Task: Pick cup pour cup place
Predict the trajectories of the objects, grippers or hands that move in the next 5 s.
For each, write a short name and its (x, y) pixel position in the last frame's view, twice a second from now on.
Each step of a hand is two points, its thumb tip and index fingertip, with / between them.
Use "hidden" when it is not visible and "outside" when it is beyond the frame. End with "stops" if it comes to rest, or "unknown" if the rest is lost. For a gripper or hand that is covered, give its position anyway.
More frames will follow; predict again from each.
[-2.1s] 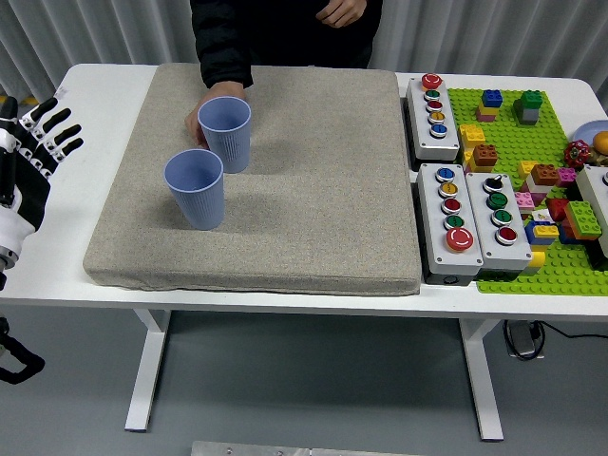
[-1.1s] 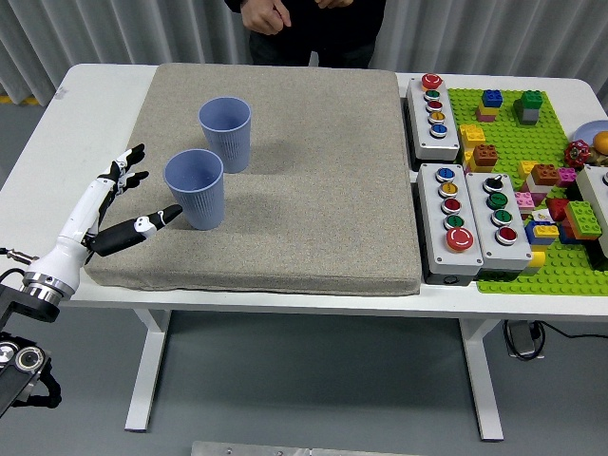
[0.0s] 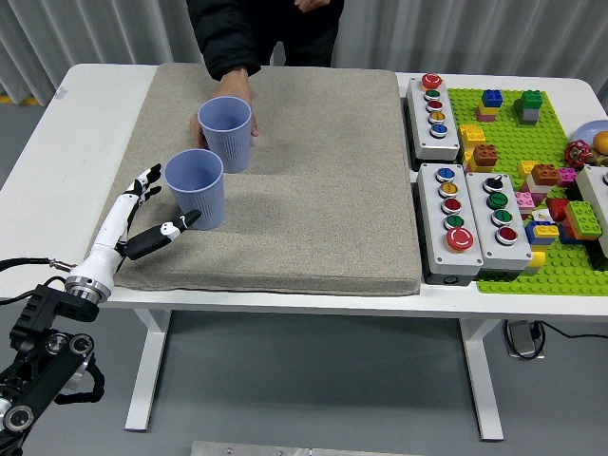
blue plastic cup: (196, 188) (196, 188) (196, 188) (196, 188) (196, 188) (196, 188) (200, 187) (191, 173) (165, 145) (153, 116) (171, 95)
white and black robot hand: (199, 214)/(160, 166) (207, 215)/(173, 168) (217, 215)/(181, 171) (221, 208)/(185, 171) (224, 204)/(188, 171) (226, 201)/(190, 172) (229, 199)/(194, 171) (220, 185)/(184, 157) (193, 162)/(159, 126) (181, 135)/(147, 98) (196, 120)/(165, 77)
human hand on the left: (256, 134)/(205, 148) (252, 161)/(203, 161) (286, 37)/(275, 42) outside outside outside outside outside outside outside outside
human hand on the right: (295, 3)/(301, 9) (310, 17)/(315, 23) (289, 3)/(295, 10) outside outside outside outside outside outside outside outside

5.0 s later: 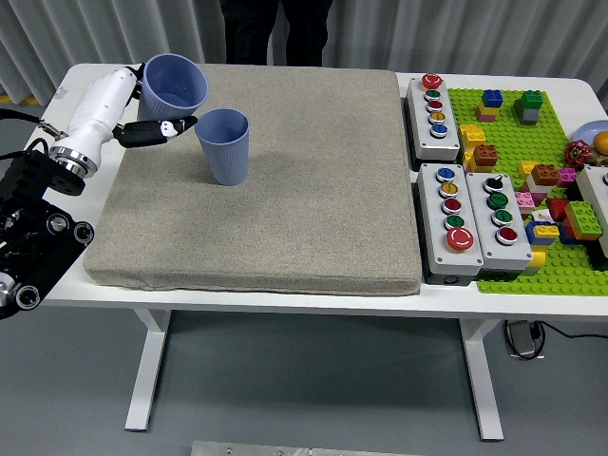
blue plastic cup: (171, 95) (162, 90) (168, 91) (173, 93) (173, 92) (173, 86) (178, 83) (185, 83) (183, 86) (183, 89) (181, 82)
white and black robot hand: (196, 120)/(165, 77) (186, 119)/(160, 72) (192, 123)/(168, 73) (194, 125)/(175, 73) (192, 124)/(177, 71) (190, 120)/(179, 65) (193, 116)/(184, 60) (199, 115)/(192, 59) (196, 118)/(191, 62) (192, 120)/(190, 64) (190, 113)/(188, 56)

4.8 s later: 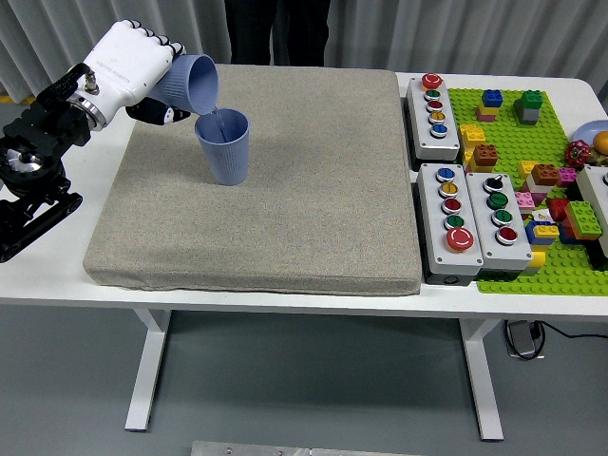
blue plastic cup: (181, 83) (181, 82) (180, 84) (181, 87) (183, 86) (174, 64) (131, 43) (109, 83) (162, 158) (205, 195) (220, 191)
white and black robot hand: (190, 114)/(188, 57) (190, 112)/(189, 55) (186, 114)/(187, 57) (187, 117)/(189, 61) (188, 116)/(190, 59) (187, 95)/(176, 37) (163, 66)/(123, 23) (147, 91)/(95, 71) (197, 166)/(149, 145) (238, 203)/(196, 178) (252, 200)/(210, 174)

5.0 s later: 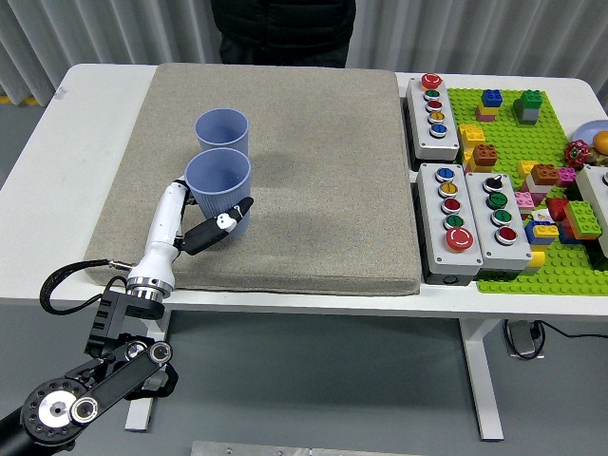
blue plastic cup: (220, 191) (219, 193) (223, 200) (222, 195) (221, 196) (220, 198) (218, 201) (218, 203) (216, 199) stops
white and black robot hand: (252, 200)/(210, 174) (249, 201)/(209, 177) (253, 209)/(213, 184) (252, 203)/(212, 178) (252, 204)/(212, 180) (251, 206)/(211, 181) (247, 210)/(208, 185) (248, 213)/(207, 185) (246, 210)/(200, 176) (245, 213)/(195, 169) (232, 217)/(187, 164)

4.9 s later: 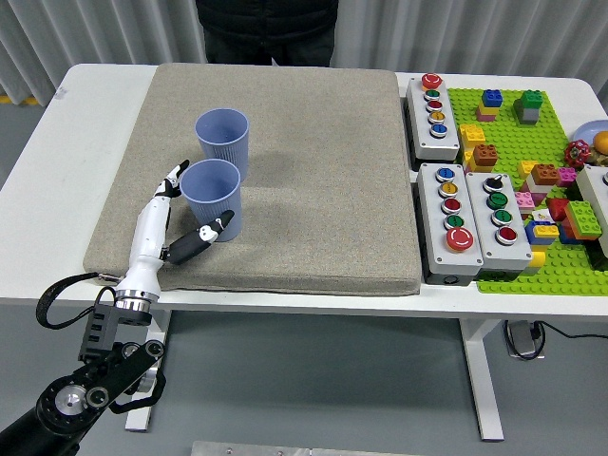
white and black robot hand: (233, 213)/(188, 162) (228, 234)/(185, 175) (198, 222)/(150, 162) (81, 98)/(47, 94) outside outside outside outside outside outside outside

